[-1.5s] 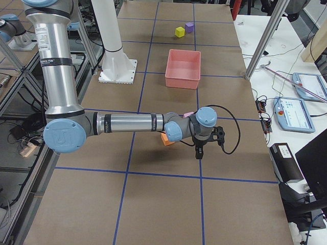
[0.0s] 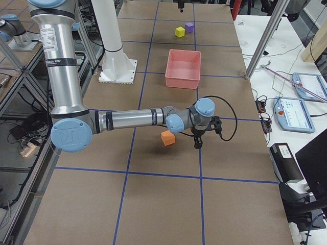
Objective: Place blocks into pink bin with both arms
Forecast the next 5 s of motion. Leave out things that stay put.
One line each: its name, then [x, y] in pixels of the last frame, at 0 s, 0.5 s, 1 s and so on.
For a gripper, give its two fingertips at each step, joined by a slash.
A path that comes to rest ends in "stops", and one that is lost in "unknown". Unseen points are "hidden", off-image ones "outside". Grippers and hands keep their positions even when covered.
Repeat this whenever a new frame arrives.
yellow block: [180, 32] [180, 32] [180, 32] [180, 32] [182, 33] [184, 39] [184, 47] [183, 57] [182, 63] [181, 68] hidden
orange block: [168, 138] [168, 138] [168, 138] [168, 138] [168, 138] [168, 138] [168, 138] [169, 137] [172, 134] [175, 130] [181, 119]
robot's left gripper: [179, 8]/[181, 12] [178, 22]/[181, 27] [178, 26]/[181, 32] [178, 28]/[181, 33] [180, 31]/[183, 34] [183, 33]/[188, 35] [182, 45]/[186, 47] [180, 55]/[184, 58] [178, 59]/[182, 63] [178, 56]/[185, 62] [179, 43]/[185, 48]
robot's right gripper: [194, 131]/[196, 146] [193, 131]/[196, 146] [193, 132]/[195, 146] [192, 132]/[194, 146] [192, 131]/[194, 145] [183, 128]/[186, 142] [167, 127]/[171, 140] [163, 129]/[168, 141] [163, 132]/[169, 143] [165, 133]/[169, 140] [181, 115]/[184, 123]

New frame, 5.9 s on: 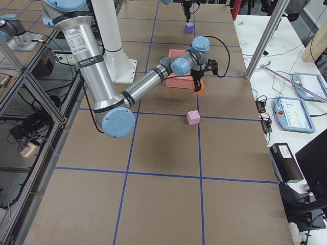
orange block: [198, 87] [189, 75] [182, 65] [185, 71] [188, 77] stops
robot's left gripper: [185, 16]/[187, 23] [188, 9]/[189, 15] [188, 9]/[190, 16] [190, 17]/[194, 22] [187, 25]/[192, 30] [186, 25]/[191, 30] [186, 24]/[189, 29] [186, 22]/[189, 28] [185, 21]/[188, 27] [187, 24]/[190, 29] [193, 28]/[196, 32]
robot's right gripper: [194, 84]/[196, 92] [187, 63]/[187, 69] [180, 61]/[179, 67] [179, 62]/[179, 68] [180, 59]/[179, 68] [181, 59]/[180, 68] [181, 59]/[181, 68] [181, 60]/[181, 69] [184, 61]/[183, 70] [188, 63]/[186, 73] [190, 84]/[190, 94]

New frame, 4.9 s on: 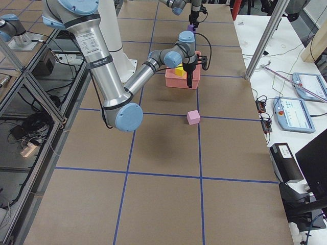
purple block: [192, 28] [199, 28] [195, 36] [189, 43] [184, 50] [179, 57] [181, 58] [182, 60] stops
pink block: [193, 117] [193, 117] [193, 117] [193, 117] [193, 115] [192, 104] [185, 92] [178, 79] [175, 73] stops
robot's left gripper: [190, 27]/[193, 31] [197, 27]/[202, 30] [192, 36]/[197, 39] [187, 43]/[192, 47] [180, 50]/[184, 54] [178, 55]/[182, 59] [181, 51]/[187, 57] [190, 39]/[198, 44] [194, 34]/[202, 38] [191, 28]/[197, 32] [188, 10]/[189, 15]
robot's right gripper: [191, 77]/[190, 87] [189, 98]/[190, 107] [193, 107]/[196, 116] [194, 110]/[198, 120] [193, 112]/[197, 121] [195, 96]/[196, 103] [189, 64]/[189, 71] [178, 63]/[178, 68] [177, 65]/[176, 74] [189, 68]/[189, 78] [199, 95]/[202, 107]

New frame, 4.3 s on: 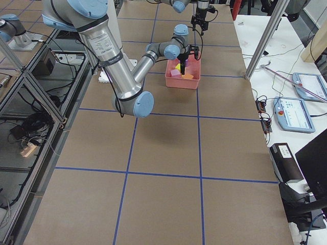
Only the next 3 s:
robot's left gripper: [193, 31]/[201, 36] [188, 17]/[192, 22] outside/[186, 4] outside outside stops
robot's right gripper: [183, 65]/[183, 74] [196, 84]/[198, 95] [203, 113]/[208, 127] [204, 125]/[208, 141] [204, 125]/[208, 141] [203, 131]/[207, 147] [202, 136]/[205, 152]

